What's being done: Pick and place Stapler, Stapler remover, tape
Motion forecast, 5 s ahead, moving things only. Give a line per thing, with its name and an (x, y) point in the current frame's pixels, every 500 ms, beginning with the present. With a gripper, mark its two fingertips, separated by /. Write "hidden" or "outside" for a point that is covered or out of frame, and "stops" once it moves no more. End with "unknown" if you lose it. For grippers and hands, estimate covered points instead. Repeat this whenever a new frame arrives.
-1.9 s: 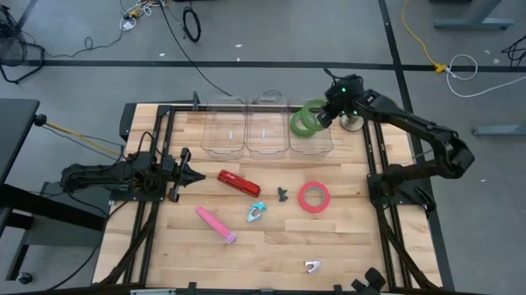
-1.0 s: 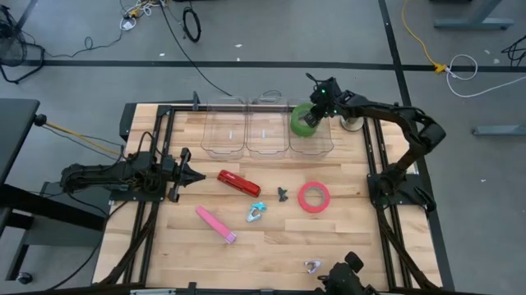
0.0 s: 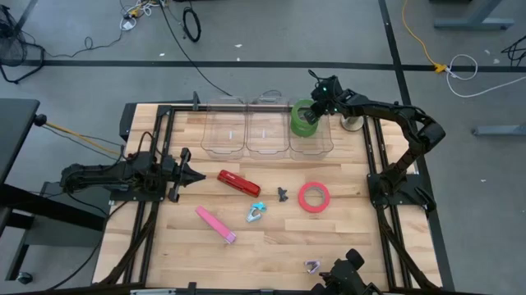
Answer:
robot's right gripper: (310, 107)/(314, 105) (308, 108)/(316, 103) (307, 109)/(315, 103) (305, 115)/(309, 111) (308, 115)/(308, 115) (306, 124)/(306, 124) (304, 125)/(304, 125) (305, 111)/(305, 111) (304, 123)/(304, 123) (305, 151)/(305, 151) (309, 177)/(309, 177)

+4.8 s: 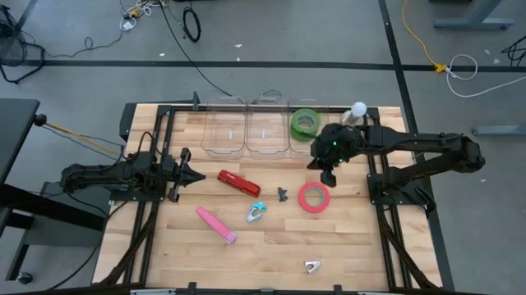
red tape roll: (314, 197) (314, 197) (314, 197) (314, 197) (314, 197) (314, 197) (315, 197) (315, 197) (309, 193) (299, 173) (301, 146)
robot's right gripper: (308, 168)/(308, 168) (313, 188)/(313, 188) (320, 209)/(319, 206) (321, 215)/(318, 204) (322, 215)/(318, 203) (322, 216)/(318, 203) (321, 213)/(319, 206) (320, 213)/(318, 208) (314, 212)/(313, 207) (298, 190)/(297, 185) (300, 162)/(300, 157)

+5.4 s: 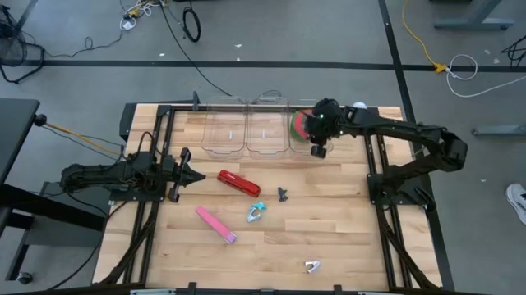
robot's right gripper: (306, 139)/(307, 134) (310, 130)/(311, 126) (307, 127)/(308, 122) (307, 109)/(309, 105) (302, 115)/(304, 112) (303, 128)/(305, 124) (301, 128)/(303, 125) (301, 129)/(303, 123) (300, 127)/(304, 120) (299, 125)/(302, 118) (292, 139)/(294, 133)

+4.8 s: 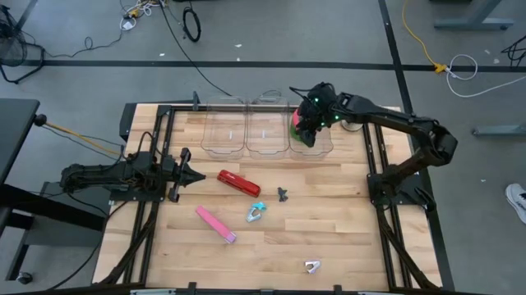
robot's right gripper: (295, 133)/(297, 127) (290, 154)/(290, 147) (293, 176)/(292, 169) (295, 189)/(293, 182) (298, 193)/(295, 186) (299, 193)/(295, 186) (297, 190)/(294, 182) (297, 193)/(293, 187) (293, 193)/(289, 187) (287, 192)/(283, 187) (288, 195)/(284, 190)

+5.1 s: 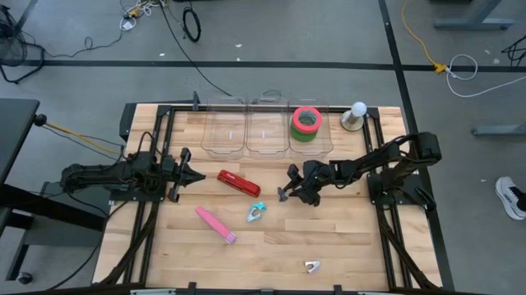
dark grey staple remover: (282, 194) (282, 194) (282, 195) (282, 195) (282, 196) (282, 196) (282, 196) (282, 196) (282, 197) (277, 182) (275, 168)
robot's right gripper: (288, 196)/(284, 190) (287, 194)/(283, 189) (286, 192)/(283, 190) (286, 195)/(284, 192) (285, 193)/(283, 190) (285, 196)/(283, 193) (285, 194)/(283, 192) (285, 194)/(284, 192) (284, 193)/(284, 193) (279, 179)/(279, 178) (276, 162)/(276, 162)

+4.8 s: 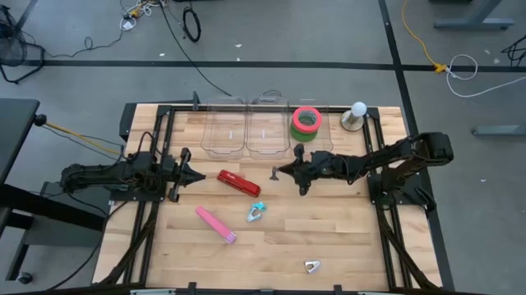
dark grey staple remover: (275, 174) (275, 159) (275, 143) (275, 130) (277, 123) (279, 116) (278, 120) (277, 125) (276, 129) (274, 132) (275, 137)
robot's right gripper: (279, 170)/(279, 170) (268, 146)/(268, 146) (273, 125)/(273, 125) (280, 130)/(280, 130) (281, 128)/(281, 128) (284, 113)/(284, 112) (285, 110)/(285, 110) (283, 114)/(283, 114) (281, 126)/(281, 126) (279, 128)/(279, 128) (277, 131)/(278, 128)

